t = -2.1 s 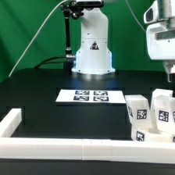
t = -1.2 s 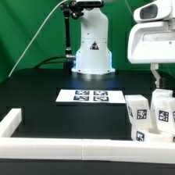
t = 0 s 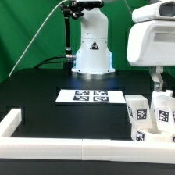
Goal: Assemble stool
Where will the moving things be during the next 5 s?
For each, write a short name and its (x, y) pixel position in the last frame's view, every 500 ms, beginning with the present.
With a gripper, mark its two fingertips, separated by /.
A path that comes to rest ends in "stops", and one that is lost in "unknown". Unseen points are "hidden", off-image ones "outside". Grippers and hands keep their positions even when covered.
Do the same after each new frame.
white stool leg: (167, 115) (167, 115) (167, 115) (167, 115) (166, 115) (163, 116) (162, 116) (166, 117) (167, 118) (168, 119) (167, 120)
white stool leg: (139, 112) (139, 112) (139, 112) (139, 112) (138, 112) (135, 111) (134, 111) (134, 111) (136, 112) stops
white stool leg: (161, 106) (161, 106) (161, 106) (161, 106) (161, 106) (162, 106) (163, 106) (164, 107) (166, 107) stops
gripper: (164, 91)/outside (163, 94)/outside (161, 99)/outside (158, 104)/outside (158, 105)/outside (162, 104)/outside (160, 104)/outside (157, 103)/outside (159, 102)/outside (161, 102)/(173, 107) (161, 103)/(168, 108)

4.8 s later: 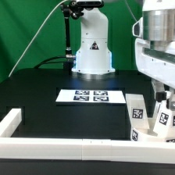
white stool leg: (168, 119) (167, 120) (168, 121) (170, 121) (173, 122) stops
white stool leg: (137, 112) (137, 111) (137, 111) (138, 112) (140, 114) stops
gripper: (162, 102)/(173, 108) (165, 103)/(166, 108) (168, 103)/(164, 108) (173, 105)/(167, 109) outside/(172, 109) outside outside outside (173, 95)/outside (165, 98)/outside (167, 101)/outside

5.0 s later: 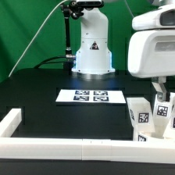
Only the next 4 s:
white stool leg: (173, 122) (173, 122) (173, 122) (173, 122) (173, 122) (172, 122) (170, 123) stops
white stool leg: (141, 115) (141, 115) (141, 115) (141, 115) (142, 111) (141, 112) (140, 112) stops
white stool leg: (164, 109) (164, 109) (164, 109) (164, 109) (165, 108) (168, 109) (170, 109) stops
gripper: (167, 101)/outside (165, 101)/outside (172, 106)/outside (173, 114)/outside outside (169, 112)/outside (163, 113)/outside (152, 100)/outside (152, 88)/outside

